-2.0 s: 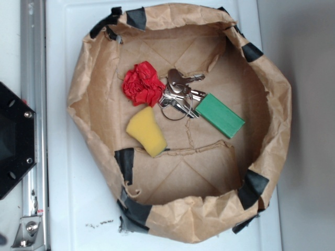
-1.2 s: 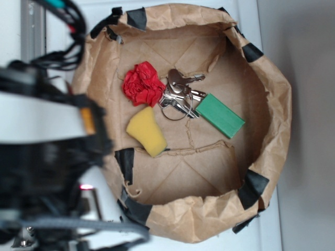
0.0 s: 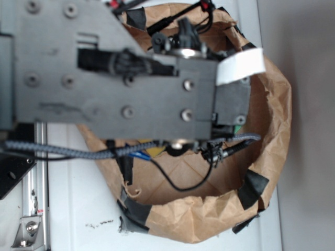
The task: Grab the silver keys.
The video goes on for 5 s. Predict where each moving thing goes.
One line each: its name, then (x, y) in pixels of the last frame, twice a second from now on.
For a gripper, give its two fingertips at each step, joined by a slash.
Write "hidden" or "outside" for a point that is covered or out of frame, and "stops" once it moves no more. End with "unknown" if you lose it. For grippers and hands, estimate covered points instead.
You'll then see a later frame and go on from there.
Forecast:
crumpled red paper: hidden hidden hidden hidden (143, 84) (143, 84) (143, 84) hidden hidden hidden (136, 87)
robot's right gripper: (184, 70)/(212, 123) (181, 69)/(207, 122) (181, 69)/(207, 122) (170, 85)/(191, 132) (174, 109)/(193, 154) (181, 117)/(200, 159) (188, 114)/(208, 156) (194, 86)/(212, 128) (194, 82)/(212, 123) (183, 79)/(198, 121) (179, 76)/(192, 119)

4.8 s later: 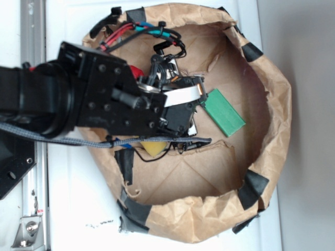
robot's right gripper: (179, 76)/(193, 119) (180, 74)/(194, 117) (181, 72)/(196, 115) (186, 82)/(196, 110) (189, 92)/(193, 104) (188, 91)/(192, 102) (182, 87)/(187, 98) (177, 85)/(182, 98) (182, 84)/(186, 97) (182, 77)/(188, 95) (164, 66)/(170, 106)

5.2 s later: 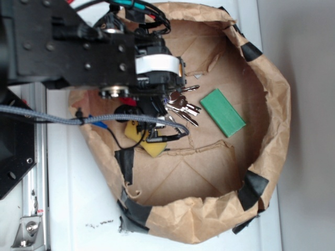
robot's right gripper: (161, 60)/(167, 108) (160, 56)/(165, 106) (167, 63)/(177, 112) (172, 70)/(181, 117) (166, 76)/(174, 122) (169, 74)/(176, 118) (170, 78)/(177, 120) (172, 92)/(176, 110) (175, 95)/(177, 107) (179, 96)/(182, 107) (192, 101)/(198, 115)

